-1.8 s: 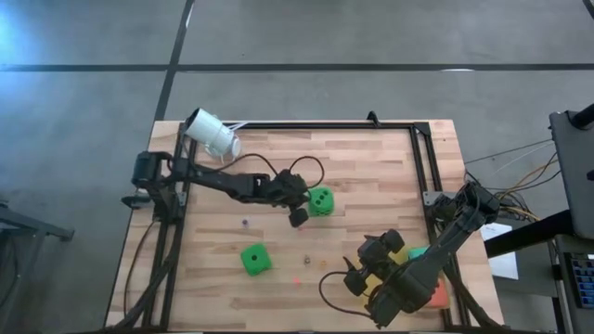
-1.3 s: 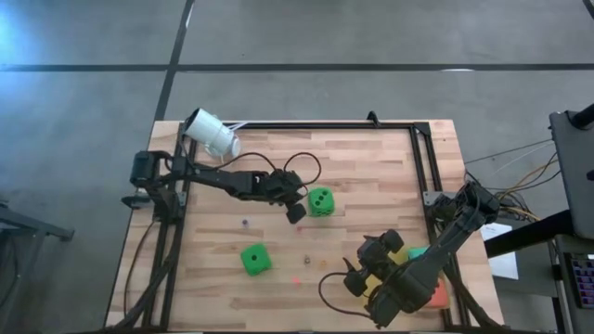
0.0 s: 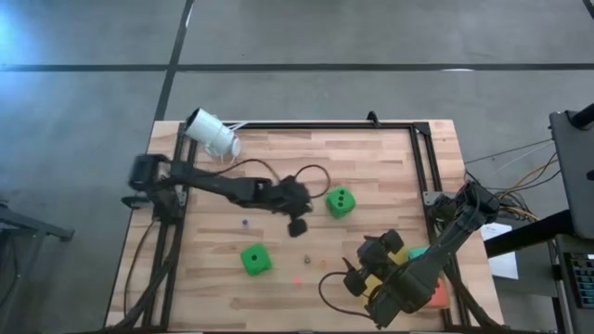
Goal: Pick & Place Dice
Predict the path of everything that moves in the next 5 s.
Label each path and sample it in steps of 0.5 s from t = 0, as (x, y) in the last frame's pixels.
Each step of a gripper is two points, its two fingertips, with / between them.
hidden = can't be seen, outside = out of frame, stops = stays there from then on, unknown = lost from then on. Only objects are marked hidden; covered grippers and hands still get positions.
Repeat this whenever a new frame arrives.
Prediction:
robot's left gripper: (310, 210)/(310, 211) (276, 222)/(276, 222) (268, 222)/(268, 222) stops
robot's right gripper: (344, 256)/(364, 237) (339, 225)/(362, 210) (331, 209)/(351, 194) (334, 203)/(353, 189) (332, 206)/(351, 192) (333, 204)/(351, 190) (330, 209)/(348, 195) (330, 210)/(347, 196) stops

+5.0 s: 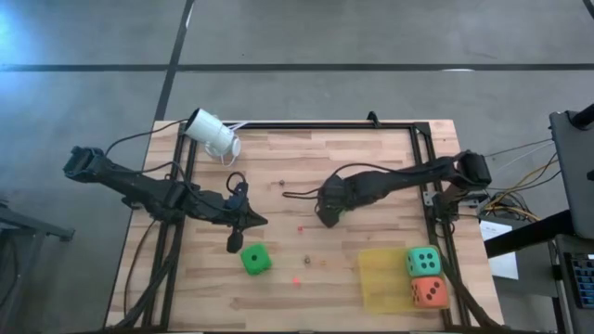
green foam die: (338, 202) (341, 231) (368, 261) (388, 269) (391, 273) (398, 280) (399, 282) stops
robot's left gripper: (267, 222)/(267, 223) (267, 222)/(267, 223) (267, 222)/(267, 223) (267, 222)/(267, 223) (267, 222)/(267, 223) (267, 222)/(267, 223) (267, 222)/(267, 223) (264, 237)/(263, 237) stops
robot's right gripper: (329, 210)/(343, 197) (339, 241)/(354, 224) (371, 277)/(387, 261) (387, 272)/(408, 263) (385, 286)/(405, 277) (395, 292)/(417, 285) (395, 296)/(417, 289) stops

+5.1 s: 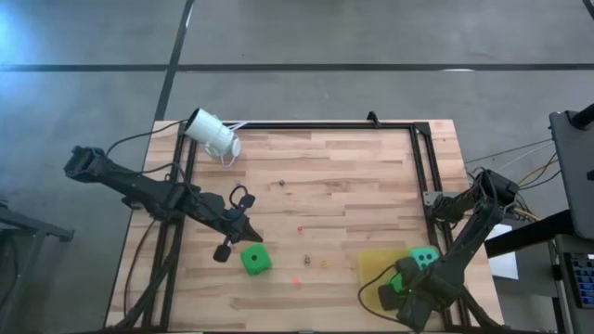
green foam die: (401, 284) (402, 287) (401, 291) (400, 295) stops
robot's left gripper: (262, 241)/(262, 241) (262, 241)/(262, 241) (262, 241)/(262, 241) (262, 241)/(262, 242) (262, 241)/(262, 242) (262, 241)/(262, 242) (262, 241)/(262, 242) (261, 241)/(261, 242) (245, 252)/(245, 253) (240, 266)/(240, 266) (243, 264)/(243, 264)
robot's right gripper: (393, 298)/(416, 293) (394, 299)/(416, 292) (391, 296)/(417, 291) (391, 291)/(417, 287) (364, 266)/(385, 255) (351, 261)/(369, 242) (346, 258)/(362, 236) (340, 269)/(353, 244) (339, 266)/(353, 242) stops

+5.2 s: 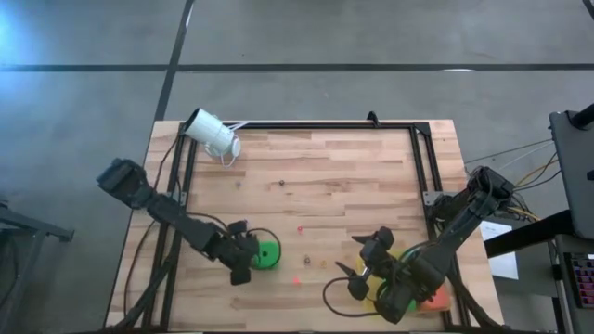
green foam die: (265, 255) (286, 257) (289, 258) (289, 258) (295, 251) (301, 244) (304, 239) (306, 234) (308, 229) (308, 223) (308, 219)
tiny red die: (300, 228) (300, 228) (300, 228) (300, 228) (300, 228) (300, 227) hidden hidden hidden hidden (298, 211)
robot's left gripper: (253, 255)/(253, 255) (273, 254)/(273, 255) (265, 259)/(265, 259) (274, 274)/(274, 274) (283, 252)/(283, 252) (290, 237)/(290, 237) (282, 258)/(282, 258) (293, 260)/(293, 261) (303, 248)/(303, 248) (305, 236)/(305, 236) (287, 243)/(287, 243)
robot's right gripper: (337, 261)/(352, 238) (336, 259)/(351, 236) (336, 259)/(351, 236) (336, 259)/(351, 236) (336, 259)/(351, 236) (335, 256)/(350, 234) (335, 257)/(351, 234) (335, 257)/(350, 234) (335, 257)/(350, 234) (335, 257)/(350, 234) (324, 242)/(339, 221)

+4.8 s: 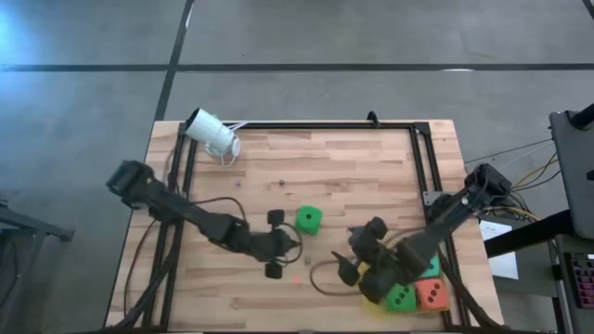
robot's left gripper: (298, 244)/(298, 244) (271, 242)/(271, 242) (266, 248)/(266, 249) stops
robot's right gripper: (332, 250)/(348, 229) (309, 230)/(321, 208) (305, 230)/(312, 207) (303, 225)/(310, 203) (304, 225)/(311, 203) (304, 226)/(311, 204) (304, 228)/(311, 206) (308, 227)/(312, 204) stops

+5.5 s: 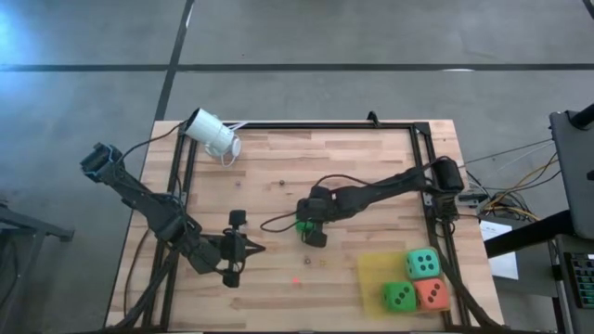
green foam die: (308, 221) (309, 221) (322, 228) (353, 246) (378, 258) (389, 263) stops
robot's right gripper: (305, 232)/(308, 209) (303, 232)/(305, 212) (319, 235)/(322, 214) (354, 258)/(361, 236) (375, 271)/(389, 252) (384, 266)/(405, 257) stops

